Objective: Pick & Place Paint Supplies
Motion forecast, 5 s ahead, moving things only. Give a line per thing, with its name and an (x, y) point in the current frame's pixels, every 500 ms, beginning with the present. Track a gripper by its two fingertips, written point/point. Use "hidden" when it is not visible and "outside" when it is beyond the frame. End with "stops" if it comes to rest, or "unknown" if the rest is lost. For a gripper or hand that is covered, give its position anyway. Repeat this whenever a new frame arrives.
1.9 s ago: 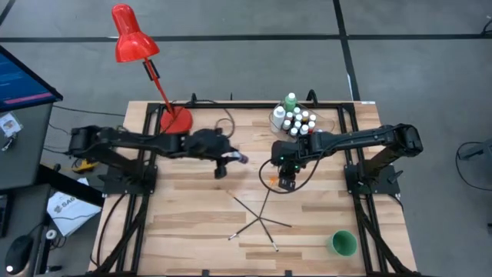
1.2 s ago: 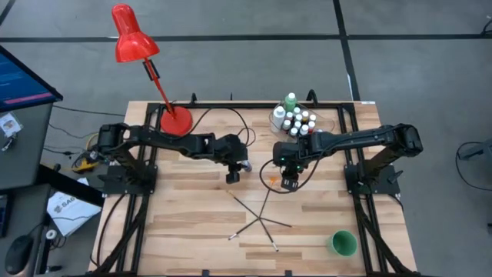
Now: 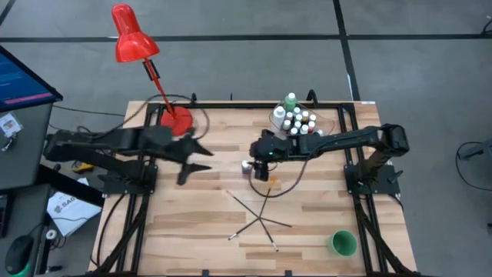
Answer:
purple paint bottle: (246, 168) (246, 168) (246, 168) (249, 165) (266, 153) (280, 142) hidden hidden hidden hidden (314, 137)
robot's left gripper: (214, 154)/(213, 165) (197, 168)/(196, 175) (202, 176)/(201, 181) (201, 177)/(200, 180) (195, 180)/(195, 180) (194, 174)/(194, 174) stops
robot's right gripper: (248, 162)/(250, 150) (241, 167)/(243, 155) (243, 167)/(245, 155) (246, 166)/(246, 160) (247, 160)/(248, 155) (285, 135)/(287, 130) (308, 128)/(312, 123) (303, 134)/(306, 130) (302, 137)/(305, 133) (299, 134)/(305, 127) (304, 141)/(305, 133)

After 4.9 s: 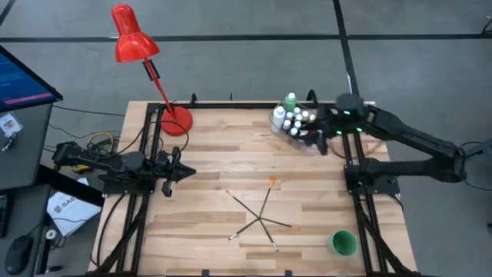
paintbrush with wide orange bristles: (267, 197) (267, 197) (267, 197) (267, 197) (267, 197) (267, 197) (267, 197) (267, 197) (267, 197) (267, 195) (271, 188)
robot's right gripper: (298, 137)/(299, 129) (311, 149)/(311, 144) (306, 163)/(305, 158) (304, 168)/(303, 163) (301, 160)/(302, 158) (283, 168)/(286, 165) (270, 175)/(280, 168) (264, 181)/(276, 177) (263, 183)/(276, 182) (268, 182)/(277, 182) (275, 179)/(276, 179)

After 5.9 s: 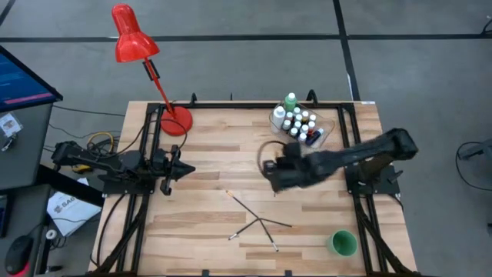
paintbrush with wide orange bristles: (277, 174) (297, 169) (309, 165) (309, 165) hidden hidden hidden (307, 166) stops
robot's right gripper: (276, 156)/(276, 156) (309, 178)/(309, 178) (317, 178)/(317, 178) (306, 160)/(315, 162) (321, 159)/(331, 163) (320, 157)/(329, 162) (318, 159)/(321, 161) (301, 171)/(302, 172) (303, 163)/(303, 163) (294, 173)/(294, 173) (310, 171)/(310, 171)

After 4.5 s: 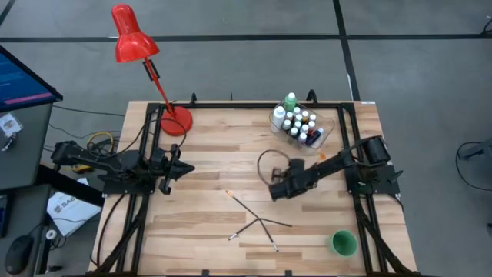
paintbrush with wide orange bristles: (308, 167) (308, 167) hidden hidden hidden (293, 174) (290, 176) hidden (282, 176) (277, 173) (265, 172)
robot's right gripper: (294, 173)/(294, 173) (310, 171)/(310, 171) (326, 160)/(326, 160) (325, 159)/(325, 159) (315, 166)/(315, 166) (284, 183)/(284, 183) (310, 172)/(311, 172) (313, 166)/(321, 168) (301, 171)/(308, 174) (295, 171)/(299, 172) (283, 166)/(288, 166)

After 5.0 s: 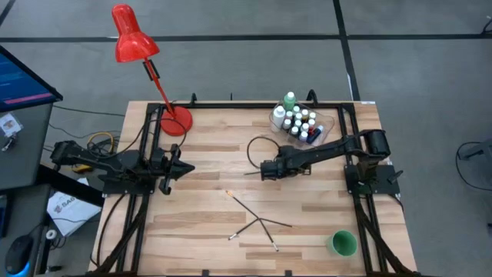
robot's right gripper: (283, 166)/(287, 166) (281, 164)/(290, 167) (281, 167)/(289, 172) (283, 169)/(286, 170) (288, 161)/(288, 161) (283, 161)/(285, 162) (271, 165)/(280, 170) (246, 157)/(253, 160) (249, 178)/(251, 179) (260, 182)/(263, 182) (258, 157)/(267, 154)

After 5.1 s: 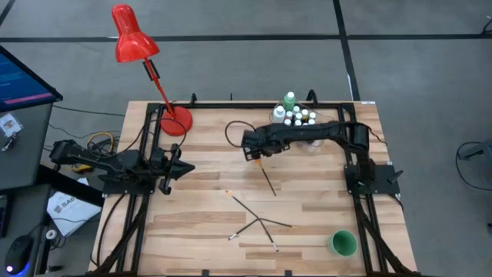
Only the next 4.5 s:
paintbrush with wide orange bristles: (266, 178) (266, 178) (267, 177) (265, 175) (264, 175) (262, 179) (282, 195) (302, 210) (322, 225) (338, 237)
robot's right gripper: (258, 154)/(268, 152) (253, 159)/(263, 155) (252, 163)/(262, 159) (251, 165)/(259, 161) (254, 162)/(255, 162) (251, 156)/(252, 156) (284, 171)/(284, 171) (303, 200)/(303, 200) (317, 218)/(317, 218) (328, 209)/(328, 209)

